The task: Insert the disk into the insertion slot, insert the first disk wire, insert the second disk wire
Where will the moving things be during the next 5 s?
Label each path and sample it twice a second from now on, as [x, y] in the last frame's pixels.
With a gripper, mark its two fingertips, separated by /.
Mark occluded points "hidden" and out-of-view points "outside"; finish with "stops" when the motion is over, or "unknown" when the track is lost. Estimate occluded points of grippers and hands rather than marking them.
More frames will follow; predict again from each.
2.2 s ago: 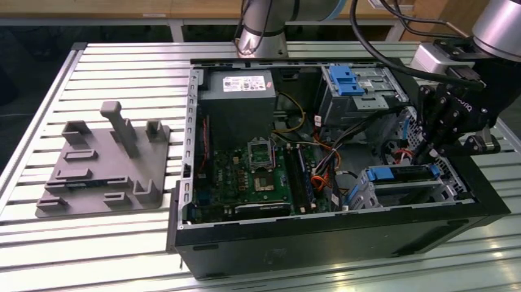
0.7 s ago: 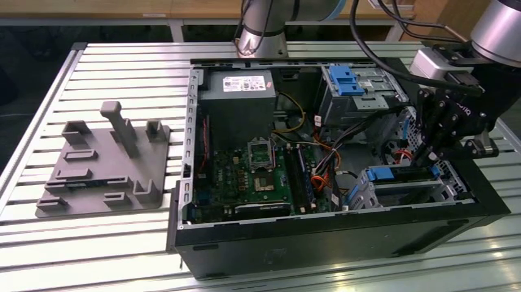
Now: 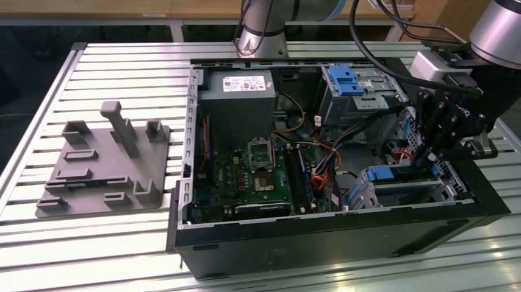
gripper: [418, 163]/[421, 166] [418, 163]/[420, 166] [418, 164]/[420, 167] [417, 165]/[419, 168] [416, 166]/[419, 169] [416, 167]/[418, 170] [417, 159]/[425, 170] [423, 150]/[433, 163] [430, 141]/[441, 155] stops

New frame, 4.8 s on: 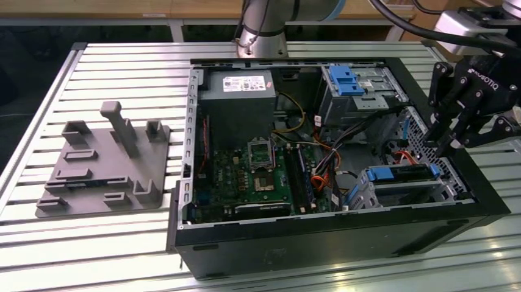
gripper: [430, 141]/[441, 155] [430, 141]/[441, 155] [430, 141]/[441, 155] [430, 141]/[442, 154] [427, 134]/[437, 147] [422, 129]/[433, 140] [419, 125]/[430, 135] [416, 125]/[427, 135] [407, 125]/[418, 134] [401, 128]/[411, 138] [400, 132]/[410, 142]

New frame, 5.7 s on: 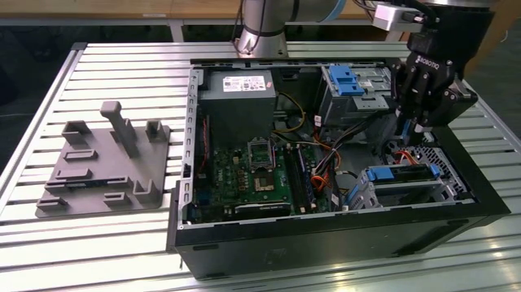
gripper: [399, 136]/[410, 145] [396, 134]/[407, 143] [397, 137]/[408, 145] [397, 139]/[408, 147] [399, 141]/[410, 149] [399, 143]/[408, 149] [399, 143]/[406, 148] stops

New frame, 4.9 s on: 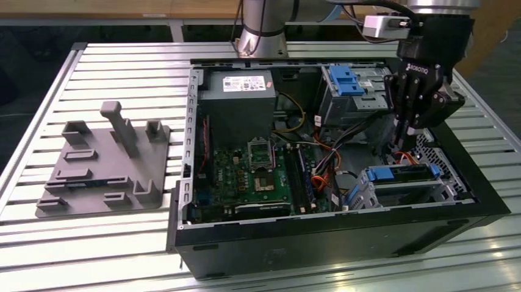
gripper: [399, 146]/[403, 149] [398, 147]/[402, 150] [394, 143]/[397, 146] [392, 140]/[395, 143] [391, 137]/[394, 141] [393, 140]/[396, 144] [396, 146]/[399, 150] [397, 147]/[400, 152] stops

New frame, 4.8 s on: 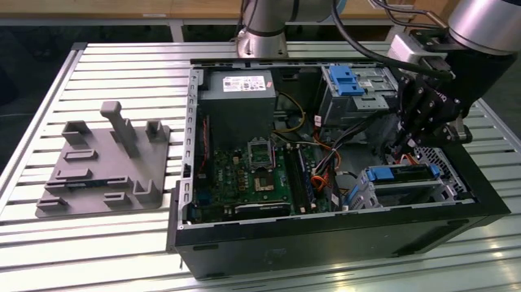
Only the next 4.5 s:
gripper: [398, 147]/[401, 152] [400, 152]/[403, 157] [403, 155]/[406, 160] [403, 156]/[406, 161] [403, 156]/[406, 162] [404, 157]/[407, 163] stops

